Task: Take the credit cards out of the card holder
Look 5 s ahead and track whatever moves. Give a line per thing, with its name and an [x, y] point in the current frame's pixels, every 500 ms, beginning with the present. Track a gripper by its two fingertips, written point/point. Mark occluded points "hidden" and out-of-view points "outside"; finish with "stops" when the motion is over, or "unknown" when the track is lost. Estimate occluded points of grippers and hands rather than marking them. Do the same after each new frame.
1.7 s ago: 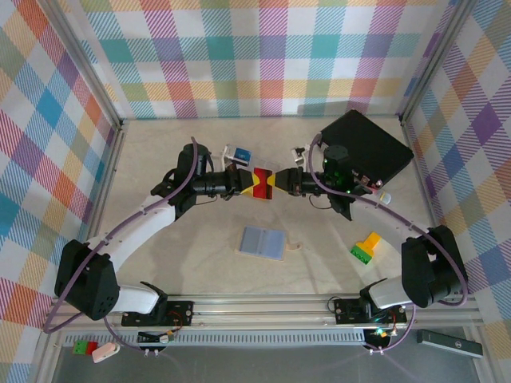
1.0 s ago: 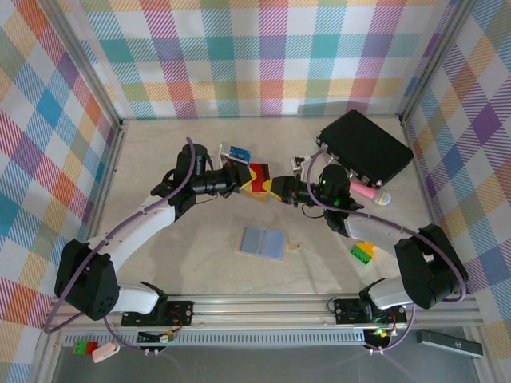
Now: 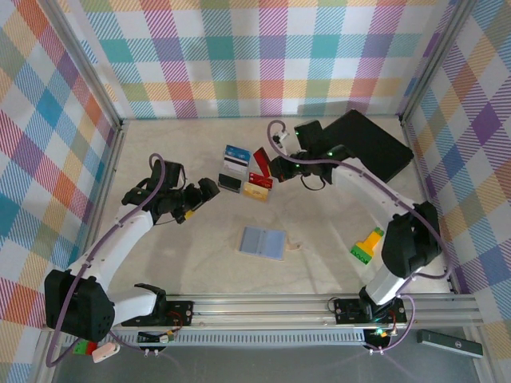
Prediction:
red credit card: [263, 162] [260, 171] [258, 177] [261, 179] stops
robot's left gripper: [194, 204]/[218, 199] [193, 209]/[218, 205] [194, 211]/[219, 206] [194, 211]/[219, 206] [194, 211]/[219, 206] [194, 215]/[219, 211] [191, 220]/[215, 215] [186, 226]/[210, 221] [189, 227]/[212, 223] [205, 228]/[220, 225] [228, 235]/[234, 234]
robot's right gripper: [271, 163]/[272, 163] [263, 170]/[263, 170] [268, 171]/[268, 171] [269, 173]/[270, 171] [269, 167]/[271, 164] [270, 185]/[285, 178] [252, 230]/[271, 228] [245, 235]/[264, 234] [250, 236]/[263, 235] [256, 236]/[260, 235] [252, 233]/[255, 231]

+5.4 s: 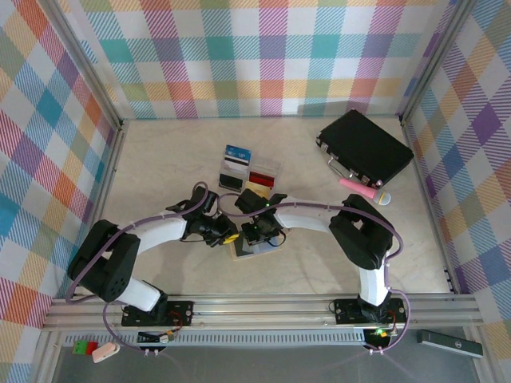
robot's left gripper: [236, 237]/[239, 237] [235, 240]/[237, 240] [237, 239]/[239, 239] [220, 228]/[226, 225] [209, 234]/[215, 230] [208, 235]/[214, 232] [207, 235]/[214, 232] [213, 235]/[221, 232] [230, 239]/[235, 238] [237, 239]/[241, 238] [236, 240]/[238, 239]
robot's right gripper: [253, 233]/[256, 232] [261, 228]/[267, 226] [278, 219]/[285, 219] [243, 231]/[251, 228] [239, 243]/[247, 238] [245, 238]/[245, 238] [255, 228]/[257, 227] [276, 224]/[286, 223] [255, 220]/[261, 219] [251, 223]/[254, 223] [251, 228]/[254, 228]

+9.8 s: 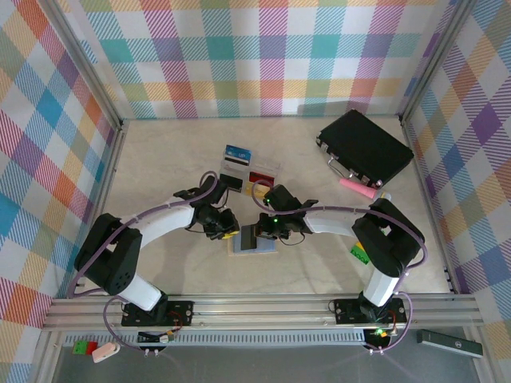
black credit card: [248, 237] [251, 234] [254, 231] [255, 224] [250, 206] [247, 190] [246, 183] [245, 179] [242, 176] [228, 176] [230, 177]
robot's left gripper: [234, 234]/[238, 234] [240, 238]/[242, 238] [238, 237]/[243, 237] [229, 223]/[241, 221] [237, 202]/[248, 199] [247, 190]/[248, 190] [245, 184]/[246, 184] [219, 196]/[229, 191] [184, 219]/[208, 212] stops
robot's right gripper: [258, 227]/[258, 227] [251, 230]/[254, 231] [254, 230]/[254, 230] [266, 216]/[266, 216] [258, 195]/[258, 195] [258, 182]/[258, 182] [253, 183]/[254, 184] [255, 186]/[255, 186] [250, 172]/[251, 172] [237, 170]/[237, 169] [239, 170]/[239, 169]

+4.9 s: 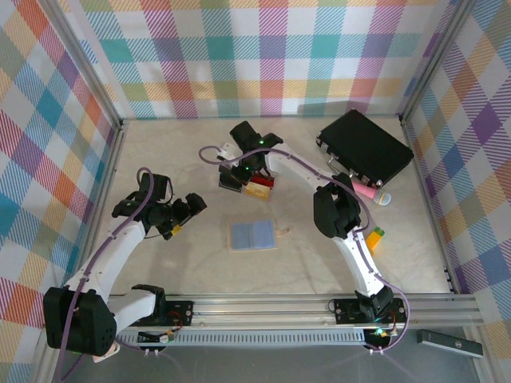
robot's left gripper: [180, 221]/[205, 215] [180, 221]/[205, 215] [180, 221]/[205, 215] [180, 221]/[205, 215] [178, 224]/[203, 217] [176, 228]/[201, 221] [178, 229]/[202, 222] [185, 227]/[205, 221] [214, 226]/[221, 224] [234, 235]/[237, 234] [237, 237]/[237, 237]
robot's right gripper: [238, 168]/[238, 168] [239, 170]/[239, 170] [239, 170]/[241, 167] [242, 173]/[250, 167] [238, 225]/[257, 218] [234, 232]/[254, 226] [238, 233]/[257, 227] [248, 230]/[258, 228] [252, 229]/[258, 228] stops

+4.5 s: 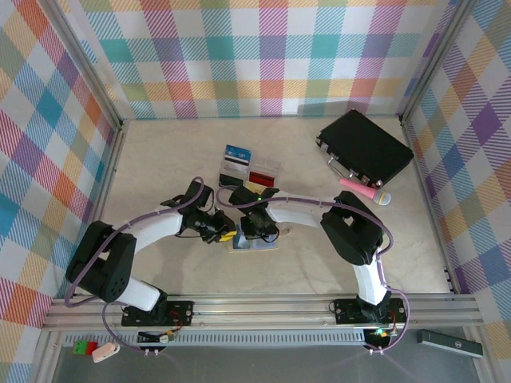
robot's left gripper: [234, 235]/[237, 234] [237, 237]/[237, 237] [236, 237]/[239, 237] [242, 234]/[249, 233] [255, 229]/[264, 228] [244, 220]/[253, 218] [227, 225]/[233, 224] [232, 233]/[235, 233] [230, 238]/[232, 238] stops
robot's right gripper: [253, 229]/[258, 228] [252, 228]/[259, 227] [269, 224]/[278, 223] [277, 212]/[289, 214] [282, 214]/[294, 216] [268, 212]/[278, 213] [252, 221]/[256, 222] [250, 225]/[253, 225] stops

